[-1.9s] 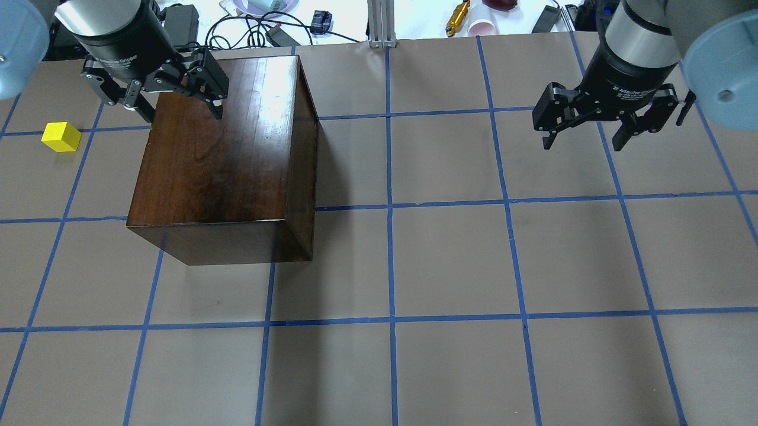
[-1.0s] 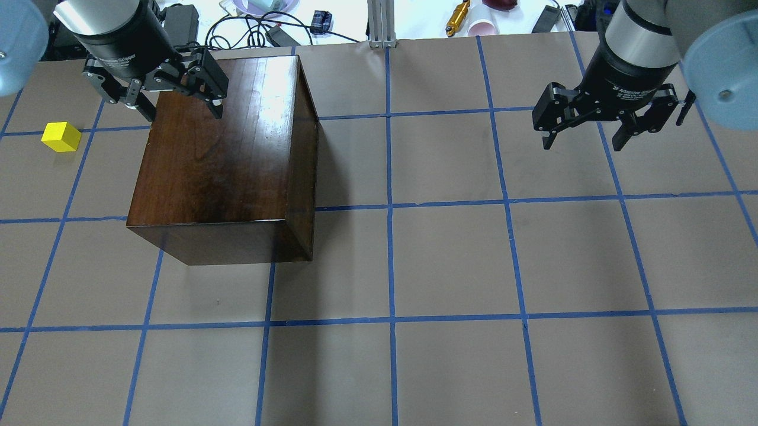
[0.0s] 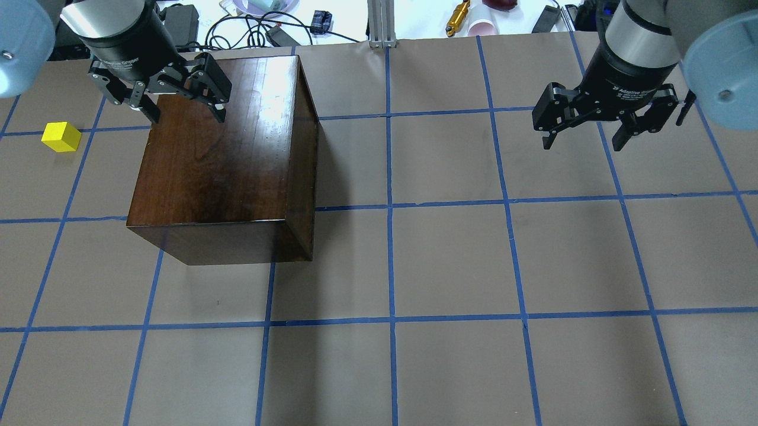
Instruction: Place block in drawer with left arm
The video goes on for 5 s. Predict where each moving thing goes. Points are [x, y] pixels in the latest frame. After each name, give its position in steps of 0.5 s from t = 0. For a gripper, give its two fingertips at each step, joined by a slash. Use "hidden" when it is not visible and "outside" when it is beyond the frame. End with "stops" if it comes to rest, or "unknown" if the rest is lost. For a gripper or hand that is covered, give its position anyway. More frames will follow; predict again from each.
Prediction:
robot's left gripper: [164, 120]/[225, 120] [163, 121]/[224, 120] [153, 119]/[213, 117] [117, 121]/[171, 120] [76, 126]/[126, 126] [67, 131]/[110, 132] [87, 139]/[122, 135] [116, 149]/[146, 142] [129, 159]/[157, 151] [132, 163]/[160, 155] [133, 164]/[157, 158]

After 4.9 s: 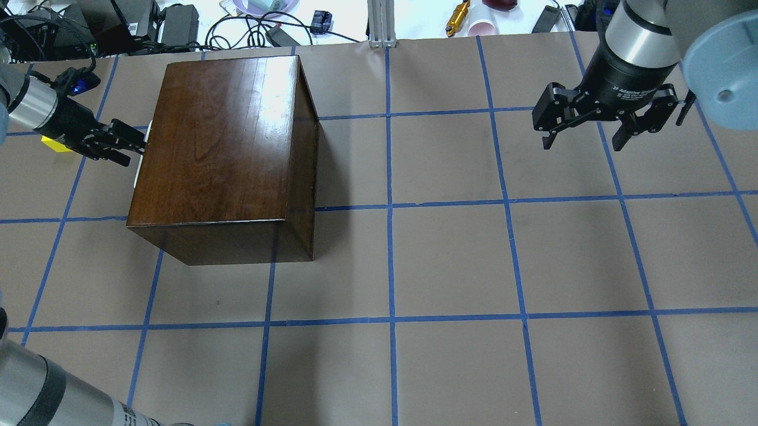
wooden drawer with metal handle: [197, 160] [184, 160] [171, 160] [161, 161] [153, 162] [148, 162] [144, 162] stops
robot's left gripper: [133, 164]/[158, 157] [122, 166]/[145, 160] [107, 171]/[131, 166] [97, 173]/[122, 168] [87, 174]/[113, 169] [76, 175]/[102, 170] [70, 176]/[97, 172] [55, 167]/[85, 163] [14, 142]/[54, 140] [2, 123]/[41, 122] [5, 113]/[43, 112]

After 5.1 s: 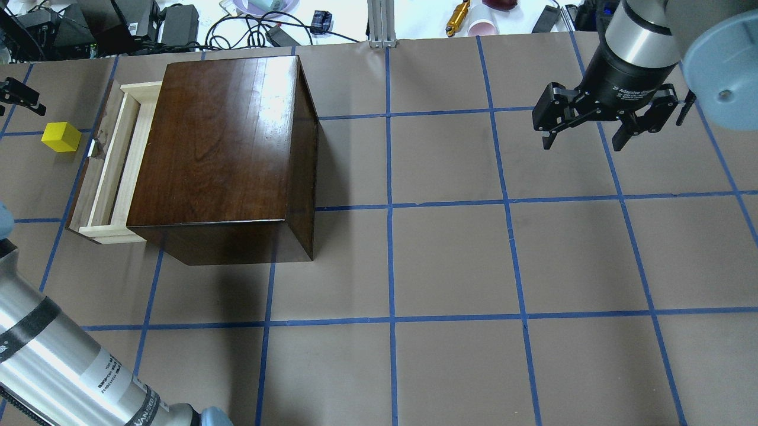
yellow block: [62, 136] [62, 136] [62, 136] [62, 136] [60, 136] [47, 131] [19, 122] [32, 120] [76, 108] [111, 127] [128, 139]
robot's left gripper: [7, 112]/[45, 112] [20, 116]/[56, 116] [35, 127]/[69, 126] [44, 134]/[76, 133] [51, 135]/[75, 135] [43, 129]/[63, 129] [8, 120]/[30, 120] [16, 121]/[42, 118] [75, 108]/[102, 103] [114, 133]/[139, 128] [128, 140]/[152, 138]

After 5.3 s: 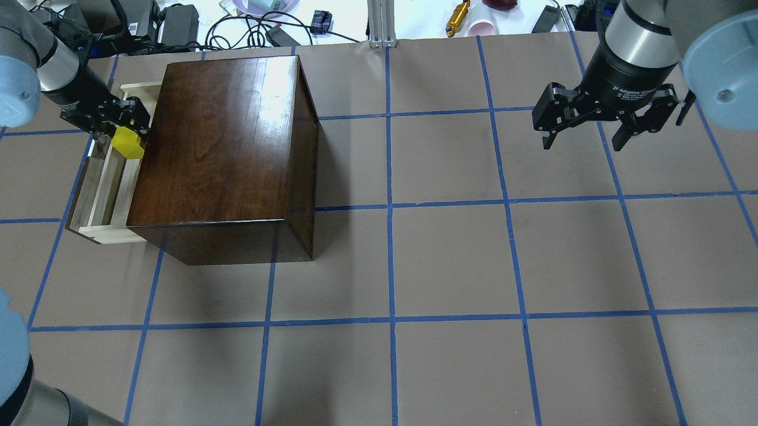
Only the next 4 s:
robot's left gripper: [128, 141]/[152, 140] [109, 133]/[152, 130] [86, 127]/[134, 123] [74, 137]/[130, 132] [97, 149]/[159, 145] [157, 151]/[219, 149] [170, 132]/[232, 131] [167, 121]/[229, 120] [165, 120]/[228, 118]

